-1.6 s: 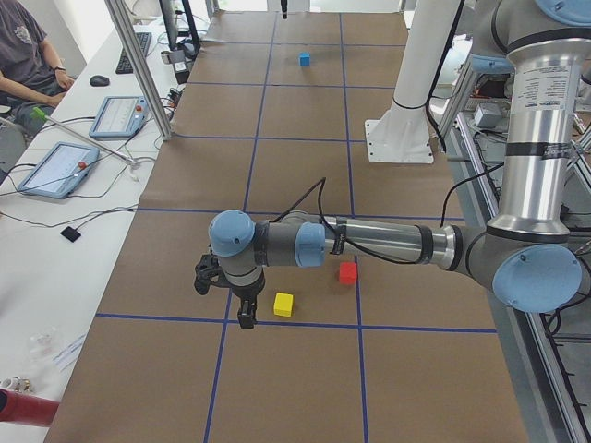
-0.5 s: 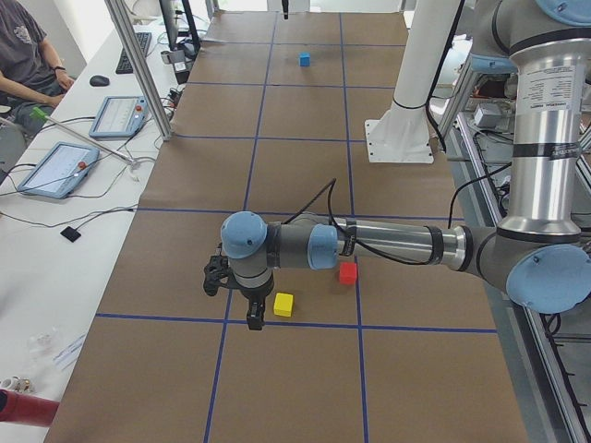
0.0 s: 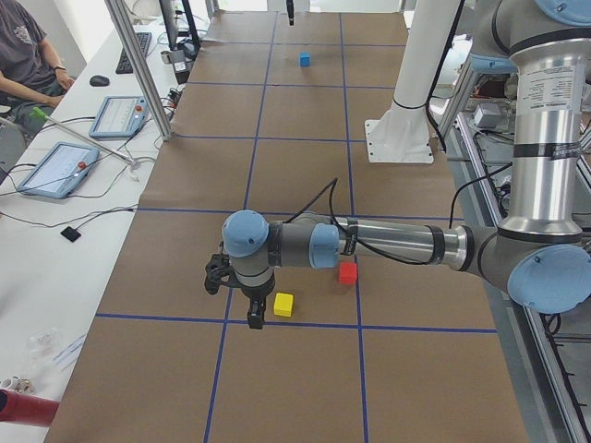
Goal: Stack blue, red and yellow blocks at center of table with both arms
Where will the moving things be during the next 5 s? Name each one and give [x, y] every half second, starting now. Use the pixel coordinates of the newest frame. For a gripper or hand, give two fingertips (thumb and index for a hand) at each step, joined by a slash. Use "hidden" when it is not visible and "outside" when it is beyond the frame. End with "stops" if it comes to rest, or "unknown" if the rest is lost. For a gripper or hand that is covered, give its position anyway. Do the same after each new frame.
blue block: [304, 59] [304, 59] [304, 59] [304, 59] [304, 59] [301, 60] [297, 62] [292, 64] [283, 89] [280, 109] [278, 125]
hand on the left: [64, 94]/[67, 99] [64, 94]/[67, 99] [64, 94]/[67, 99] [64, 94]/[67, 99] [64, 94]/[67, 99] [63, 96]/[65, 100] [62, 98]/[62, 103] [60, 100]/[59, 105] [58, 103]/[56, 107] outside outside
hand on the right: [66, 88]/[72, 87] [66, 88]/[72, 87] [66, 88]/[72, 87] [66, 88]/[72, 87] [66, 88]/[72, 87] [68, 85]/[74, 84] [71, 81]/[76, 81] [75, 77]/[79, 77] outside outside outside
robot's left gripper: [260, 323]/[266, 289] [259, 320]/[265, 287] [259, 320]/[265, 286] [258, 319]/[265, 285] [258, 317]/[264, 284] [258, 316]/[264, 283] [258, 316]/[265, 283] [257, 311]/[264, 279] [251, 303]/[260, 272] stops
robot's right gripper: [292, 27]/[291, 20] [298, 43]/[297, 35] [304, 54]/[303, 46] [305, 58]/[303, 50] [305, 61]/[304, 53] [307, 65]/[305, 57] [305, 67]/[304, 62] [294, 71]/[294, 67] [283, 95]/[284, 91] [280, 124]/[282, 118] [278, 132]/[280, 126]

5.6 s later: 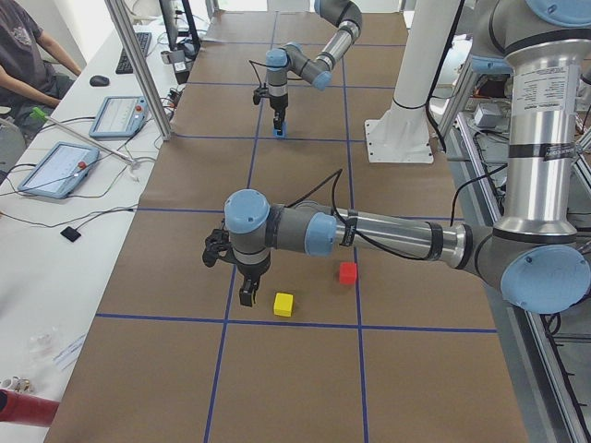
robot's left gripper: [251, 301]/[261, 270] [251, 300]/[261, 269] [251, 301]/[262, 270] [252, 300]/[262, 270] [252, 300]/[262, 270] [252, 299]/[261, 269] [260, 286]/[266, 257] [303, 286]/[302, 259] [323, 283]/[320, 258] [336, 284]/[334, 259] [345, 284]/[343, 260]
robot's right gripper: [280, 136]/[282, 129] [281, 138]/[283, 131] [281, 139]/[282, 132] [281, 140]/[282, 133] [280, 141]/[281, 134] [280, 141]/[281, 130] [278, 133]/[279, 121] [285, 105]/[287, 96] stops

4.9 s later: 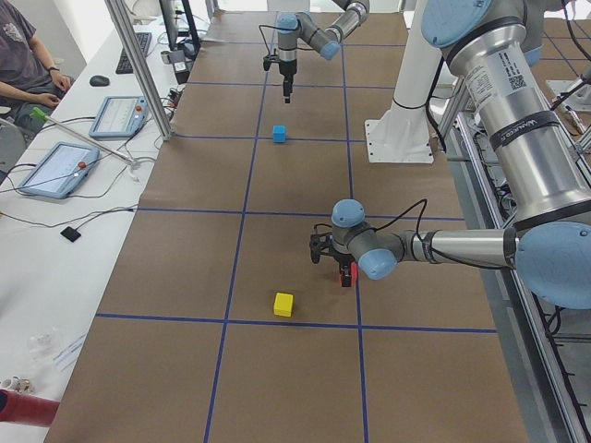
red block: [347, 272] [346, 269] [346, 266] [325, 222] [306, 182] [293, 158] [280, 133] [274, 120] [276, 121] stops
hand on the right: [60, 88]/[66, 91] [34, 53]/[36, 52] [8, 18]/[6, 13] outside outside outside outside outside outside outside outside
robot's left gripper: [344, 284]/[342, 260] [348, 283]/[347, 260] [347, 277]/[347, 263] [330, 239]/[331, 227] [300, 172]/[301, 161] [279, 139]/[281, 130] [272, 126]/[275, 118] [275, 128]/[277, 120] stops
robot's right gripper: [287, 104]/[290, 95] [288, 105]/[290, 95] [288, 105]/[290, 95] [285, 98]/[286, 88] [278, 79]/[279, 70] [277, 66]/[279, 56] [279, 57]/[280, 48] stops

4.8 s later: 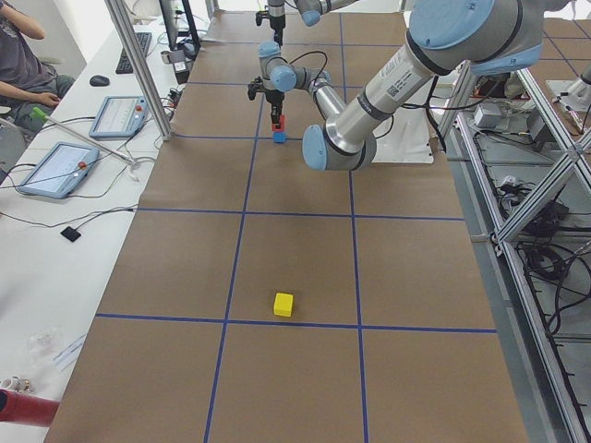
robot's left gripper: [279, 129]/[280, 122] [279, 129]/[280, 122] [279, 129]/[280, 122] [280, 129]/[281, 122] [280, 130]/[281, 122] [279, 130]/[280, 122] [279, 130]/[280, 122] [278, 130]/[280, 121] [278, 128]/[280, 115] [279, 148]/[284, 132] [273, 228]/[283, 209]

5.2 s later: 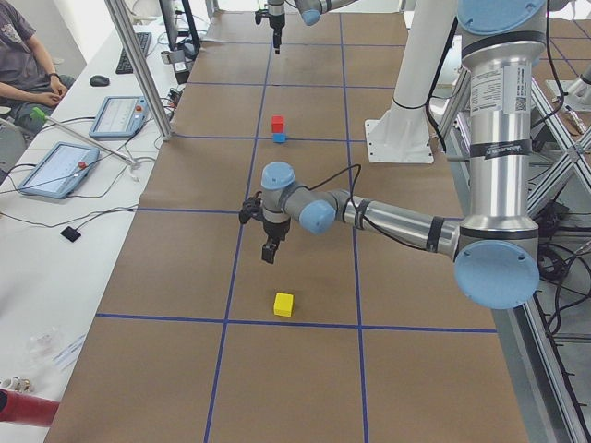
yellow block: [284, 305] [284, 305] [284, 305] [284, 305] [284, 305] [284, 305] [284, 305] [278, 283] [278, 211] [278, 134] [278, 119]
robot's left gripper: [270, 260]/[281, 239] [265, 313]/[277, 288] [268, 317]/[277, 291] [272, 316]/[279, 289] [273, 319]/[279, 292] [277, 315]/[283, 289] [279, 315]/[285, 291] [276, 295]/[279, 280] [264, 210]/[266, 197] [276, 141]/[276, 131] [277, 118]/[277, 109]

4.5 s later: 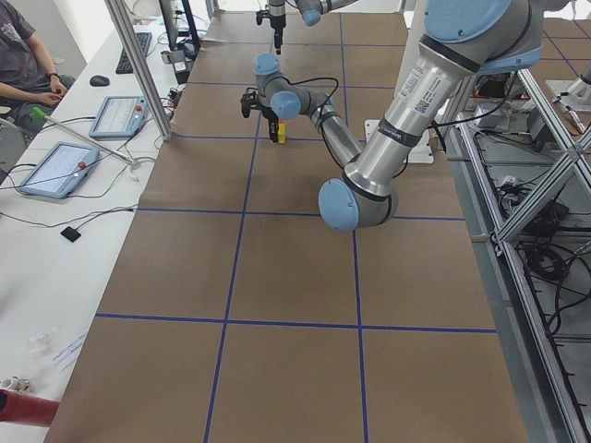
yellow block: [278, 134] [278, 119] [278, 110] [277, 111] stops
robot's left gripper: [276, 141]/[276, 131] [277, 118]/[277, 109] [276, 117]/[276, 109] [275, 119]/[276, 111] [276, 121]/[276, 113] [275, 122]/[276, 114] [275, 122]/[276, 114] [276, 123]/[276, 111] [277, 114]/[278, 100] [268, 150]/[274, 133] [235, 234]/[248, 212]
robot's right gripper: [279, 56]/[280, 47] [279, 56]/[281, 47] [279, 56]/[281, 47] [280, 56]/[281, 47] [280, 56]/[281, 47] [280, 56]/[282, 47] [280, 56]/[281, 47] [280, 56]/[281, 47] [280, 56]/[281, 47] [281, 48]/[283, 40] [288, 29]/[290, 24]

